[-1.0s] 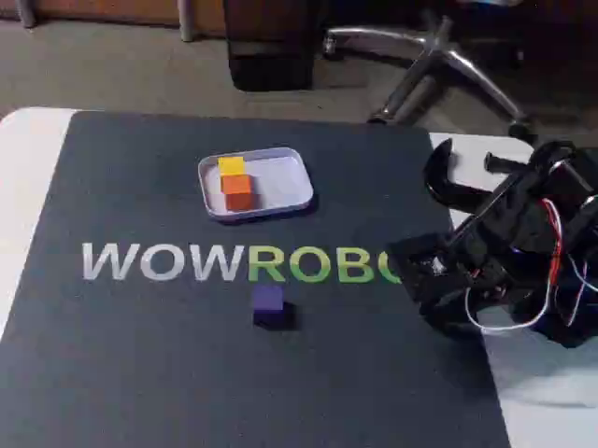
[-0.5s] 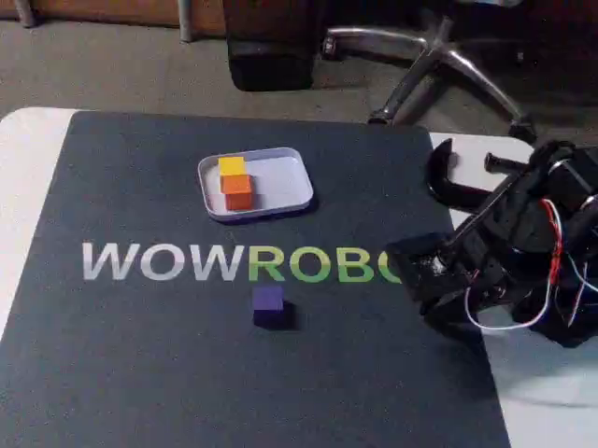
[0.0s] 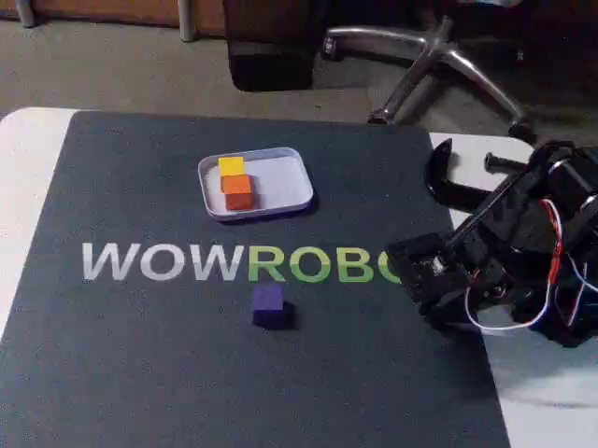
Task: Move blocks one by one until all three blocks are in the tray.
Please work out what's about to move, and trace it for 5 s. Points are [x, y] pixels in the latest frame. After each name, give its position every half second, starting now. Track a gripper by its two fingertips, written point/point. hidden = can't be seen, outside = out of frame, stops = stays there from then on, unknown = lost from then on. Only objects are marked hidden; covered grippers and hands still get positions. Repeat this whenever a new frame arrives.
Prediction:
purple block: [268, 306] [268, 306] [268, 306] [268, 306] [268, 306] [268, 306] [268, 306] hidden [265, 295] [257, 246] [252, 205]
gripper: [423, 317]/[423, 318] [410, 287]/[411, 289] [383, 260]/[383, 260] [403, 218]/[403, 218] [312, 271]/[313, 279] [283, 288]/[283, 309] [259, 285]/[256, 322] [252, 292]/[248, 329] [244, 291]/[241, 313] [240, 260]/[230, 278] [246, 175]/[230, 185]

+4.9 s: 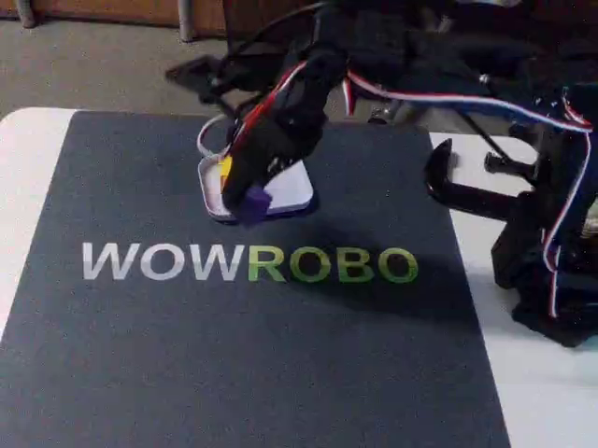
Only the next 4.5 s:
purple block: [251, 206] [255, 201] [259, 195] [262, 190] stops
gripper: [239, 191]/[223, 203] [283, 134]/[266, 141] [292, 125]/[273, 132] [296, 128]/[267, 144] [321, 165]/[319, 192] [359, 216]/[359, 216] [380, 268]/[380, 268] [409, 273]/[409, 274] [410, 268]/[410, 268] [410, 266]/[410, 266]

